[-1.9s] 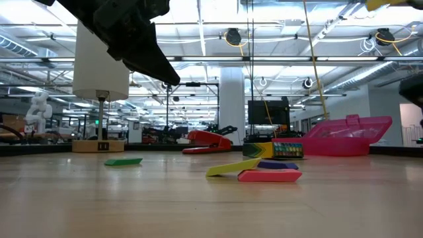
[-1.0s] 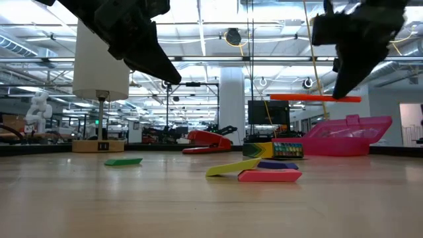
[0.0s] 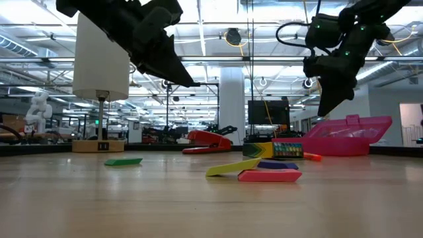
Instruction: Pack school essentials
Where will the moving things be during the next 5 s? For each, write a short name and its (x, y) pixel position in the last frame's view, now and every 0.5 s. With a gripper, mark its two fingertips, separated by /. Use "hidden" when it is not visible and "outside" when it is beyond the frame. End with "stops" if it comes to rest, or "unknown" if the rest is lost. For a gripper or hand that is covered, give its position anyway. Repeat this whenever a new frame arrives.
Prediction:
orange marker: (302, 155) (302, 155) (302, 155) (309, 156) (308, 147) (301, 132) (310, 128) (320, 125) (327, 136) hidden hidden
yellow and green crayon box: (273, 150) (273, 150) (273, 150) (266, 150) (262, 150) stops
robot's left gripper: (191, 85)/(193, 84) (191, 85)/(193, 84) (191, 85)/(193, 84) (191, 85)/(193, 84) (191, 84)/(192, 83) (191, 84)/(192, 82) (191, 84)/(192, 82) (191, 84)/(192, 83) (191, 84)/(193, 83) (163, 105)/(164, 104) (128, 116)/(137, 107)
robot's right gripper: (321, 112)/(321, 112) (322, 121)/(326, 123) (306, 149)/(314, 149) (316, 158)/(320, 157) (320, 154)/(321, 153) (308, 130)/(309, 130) (313, 115)/(314, 115) (326, 122)/(327, 122) (333, 133)/(334, 132) (321, 117)/(327, 116) (309, 81)/(309, 85)

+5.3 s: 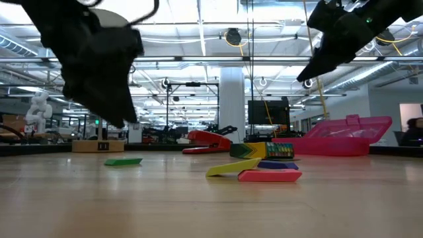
green eraser: (123, 162) (123, 162) (128, 163) (128, 163) (150, 133) (190, 102) (217, 76) (218, 75) (219, 73) (218, 75) (213, 84)
robot's left gripper: (124, 127)/(136, 121) (120, 161)/(132, 163) (126, 172)/(128, 174) (130, 170)/(131, 172) (149, 131)/(150, 132) (193, 103)/(193, 101) (220, 75)/(219, 70) (220, 74)/(219, 69) (220, 75)/(219, 69) (221, 74)/(220, 68) (213, 87)/(213, 82)
robot's right gripper: (303, 75)/(301, 78) (293, 82)/(291, 83) (298, 83)/(293, 85) (326, 91)/(319, 96) (328, 94)/(320, 99) (301, 60)/(289, 54) (261, 68)/(253, 54) (239, 73)/(232, 59) (236, 70)/(232, 63) (233, 67)/(231, 63) (226, 78)/(226, 77)

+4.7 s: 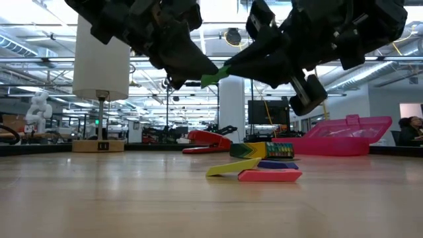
green eraser: (217, 75) (211, 88) (232, 100) (254, 112) (274, 123) (287, 131) hidden hidden hidden hidden hidden
robot's left gripper: (220, 75)/(219, 70) (212, 92)/(213, 84) (194, 86)/(196, 79) (189, 91)/(192, 84) (194, 77)/(194, 66) (194, 72)/(193, 59) (193, 70)/(191, 57) (189, 68)/(186, 53) (206, 108)/(203, 99) (220, 166)/(208, 170) (224, 178)/(218, 184)
robot's right gripper: (230, 71)/(228, 68) (225, 80)/(225, 80) (236, 102)/(236, 101) (271, 98)/(271, 97) (291, 111)/(291, 110) (288, 128)/(288, 128) (294, 138)/(290, 134) (297, 124)/(293, 119) (286, 105)/(282, 105) (290, 90)/(283, 91) (289, 88)/(283, 89)

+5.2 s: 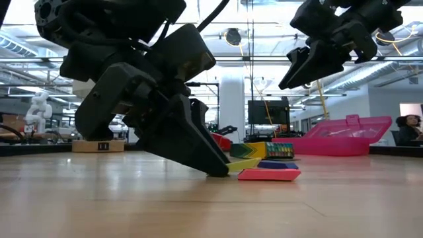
yellow eraser: (235, 167) (233, 137) (231, 108) (230, 85) (233, 88) (251, 97) (273, 101) (284, 115) (290, 128) hidden hidden
robot's left gripper: (222, 176)/(218, 180) (222, 122)/(220, 122) (229, 86)/(229, 80) (225, 92)/(224, 86) (225, 94)/(225, 87) (205, 119)/(207, 111) (206, 116)/(210, 109) (219, 99)/(221, 86) (222, 93)/(223, 79) (223, 89)/(224, 73) (222, 90)/(223, 75)
robot's right gripper: (289, 85)/(283, 86) (280, 80)/(269, 77) (252, 91)/(243, 79) (243, 89)/(238, 81) (242, 87)/(241, 84) (262, 95)/(260, 94) (281, 96)/(280, 95) (287, 106)/(286, 105) (297, 120)/(296, 119) (295, 134)/(293, 130) (289, 105)/(287, 101)

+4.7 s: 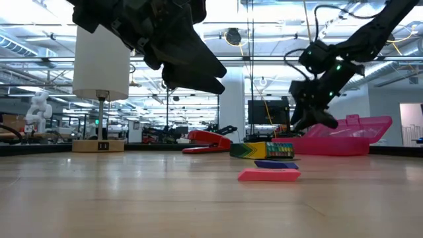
pink eraser: (269, 175) (269, 175) (269, 175) (269, 174) (267, 174) (265, 155) (261, 109) (257, 62) (259, 50) stops
robot's left gripper: (223, 89)/(224, 73) (223, 100)/(222, 85) (246, 143)/(248, 133) (252, 171)/(263, 180) (253, 176)/(257, 180) (258, 173)/(262, 176) (265, 126)/(269, 125) (254, 64)/(257, 59) (255, 52)/(259, 45) (256, 53)/(260, 46) (255, 54)/(261, 42)
robot's right gripper: (296, 128)/(292, 122) (287, 86)/(286, 85) (303, 76)/(297, 78) (308, 68)/(299, 71) (315, 58)/(304, 62) (314, 58)/(304, 62) (307, 51)/(297, 53) (301, 61)/(287, 52) (278, 57)/(268, 43) (274, 50)/(272, 47) (274, 49)/(273, 48)

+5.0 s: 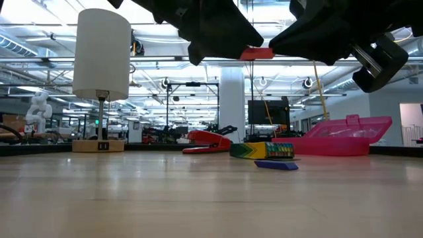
pink eraser: (258, 54) (263, 71) (268, 89) (277, 107) (289, 123) hidden hidden hidden hidden hidden hidden
robot's left gripper: (255, 54)/(261, 42) (222, 73)/(232, 62) (208, 85)/(217, 78) (211, 96)/(220, 89) (217, 94)/(226, 86) (225, 87)/(234, 76) (225, 87)/(234, 76) (241, 109)/(250, 99) (250, 120)/(253, 113) (266, 116)/(261, 115) (279, 157)/(271, 160)
robot's right gripper: (274, 49)/(273, 48) (274, 61)/(273, 60) (273, 98)/(273, 97) (283, 99)/(283, 98) (295, 116)/(295, 115) (301, 136)/(301, 136) (301, 141)/(300, 137) (294, 117)/(294, 112) (291, 82)/(290, 82) (301, 71)/(294, 73) (302, 72)/(295, 74)

